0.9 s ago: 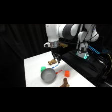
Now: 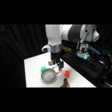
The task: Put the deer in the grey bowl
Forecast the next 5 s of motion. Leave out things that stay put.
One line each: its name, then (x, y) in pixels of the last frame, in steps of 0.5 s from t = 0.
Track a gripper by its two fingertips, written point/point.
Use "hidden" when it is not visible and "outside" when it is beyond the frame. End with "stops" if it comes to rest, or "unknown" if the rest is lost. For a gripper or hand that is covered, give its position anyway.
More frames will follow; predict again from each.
brown plush deer: (64, 86) (64, 86) (64, 86) (64, 86) (64, 86) (62, 86) (57, 82) (52, 77) (45, 70) (47, 73) (48, 75)
robot gripper: (54, 65)/(60, 70) (57, 73)/(63, 78) (61, 81)/(67, 87) (62, 84)/(68, 89) (63, 85)/(67, 89) (63, 86)/(65, 88) (60, 79)/(61, 81) (55, 73)/(57, 74) (49, 68)/(50, 69) (50, 70)/(52, 71) (49, 69)/(53, 72)

